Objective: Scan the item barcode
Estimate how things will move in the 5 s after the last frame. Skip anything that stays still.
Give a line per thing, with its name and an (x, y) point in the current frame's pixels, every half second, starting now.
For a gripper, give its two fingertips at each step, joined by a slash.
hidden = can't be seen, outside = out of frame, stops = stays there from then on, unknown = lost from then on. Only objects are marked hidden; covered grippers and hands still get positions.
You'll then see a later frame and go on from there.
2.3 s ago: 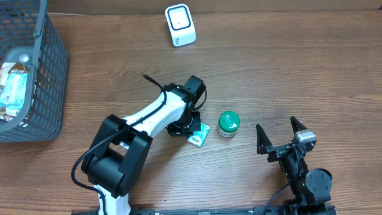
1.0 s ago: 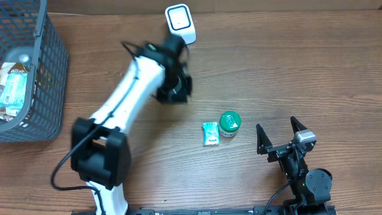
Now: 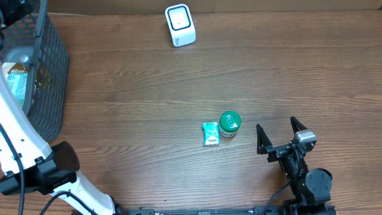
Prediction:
yellow bottle with silver cap: (36, 70) (36, 70) (36, 70) (36, 70) (36, 70) (36, 70) (16, 53) (56, 51) (123, 65) (171, 84) hidden
robot's left gripper: outside outside/(16, 28) outside/(27, 48) (12, 71)/(40, 60) (21, 69)/(42, 60) (32, 72)/(42, 67) (6, 56)/(18, 50) (8, 39)/(21, 32) (120, 61)/(132, 60) (175, 88)/(186, 88) (187, 88)/(197, 87)

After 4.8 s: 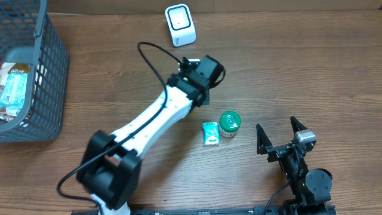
robot's left gripper: (184, 92)/(194, 92) (191, 86)/(201, 85) (185, 88)/(208, 86) (181, 81)/(210, 82) (141, 22)/(178, 29) (18, 11)/(62, 6) outside outside/(21, 77) outside/(31, 84) (6, 90)/(36, 90) (11, 94)/(34, 94)

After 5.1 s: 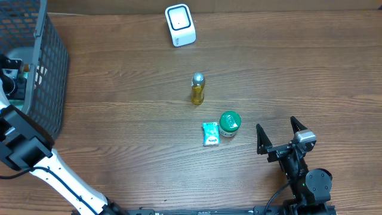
beige and brown snack bag: (17, 93) (12, 84) (4, 61) (34, 56) (117, 75) (143, 94) (154, 112) (158, 120) stops
long light teal packet: (16, 90) (10, 81) (1, 67) hidden (131, 69) (143, 86) (158, 106) (163, 116) (160, 118) stops
robot's left gripper: (14, 95)/(30, 95) (12, 92)/(22, 90) outside (23, 39)/(34, 35) (121, 71)/(129, 70) (148, 109)/(155, 108) (159, 117)/(166, 115) (153, 120)/(169, 118) (144, 121)/(172, 119) (144, 98)/(167, 97) (154, 121)/(160, 121)

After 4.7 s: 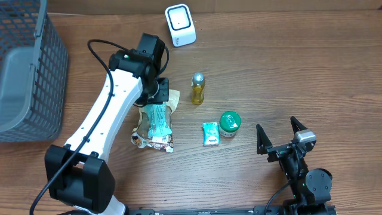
robot's left gripper: (155, 101)/(160, 101) (151, 126)/(160, 126) (143, 135)/(151, 135) (142, 116)/(154, 115) (91, 109)/(120, 97) (83, 111)/(112, 98) stops
robot's right gripper: (260, 126)/(291, 118) (260, 126)/(291, 118) (260, 126)/(291, 118) (260, 126)/(291, 118) (260, 126)/(291, 118) (260, 126)/(291, 118) (260, 126)/(291, 118) (261, 125)/(292, 118) (261, 125)/(292, 118) (270, 124)/(302, 117) (293, 99)/(331, 97)

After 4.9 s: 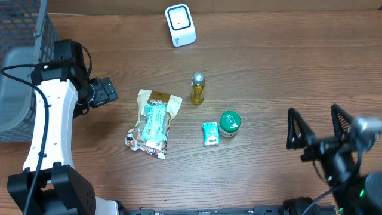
robot's right gripper: (294, 107)/(332, 104) (254, 77)/(283, 74) (232, 78)/(251, 79) (220, 92)/(247, 104) (223, 101)/(251, 113) (222, 105)/(249, 118) (219, 114)/(245, 126) (215, 116)/(240, 128) (217, 116)/(241, 127) (218, 117)/(240, 126) (221, 117)/(238, 125)

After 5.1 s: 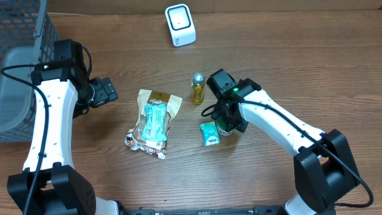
white jar with green lid: (226, 122) (225, 121) (225, 121) (225, 121) (224, 121) (223, 121) (224, 119) (226, 116) stops
robot's right gripper: (221, 117)/(237, 124) (219, 118)/(237, 119) (218, 121)/(237, 116) (213, 120)/(240, 113) (211, 115)/(240, 117) (217, 115)/(234, 117) (218, 114)/(235, 113) (218, 111)/(235, 109) (219, 110)/(240, 107) (217, 109)/(246, 105) (208, 87)/(238, 85)

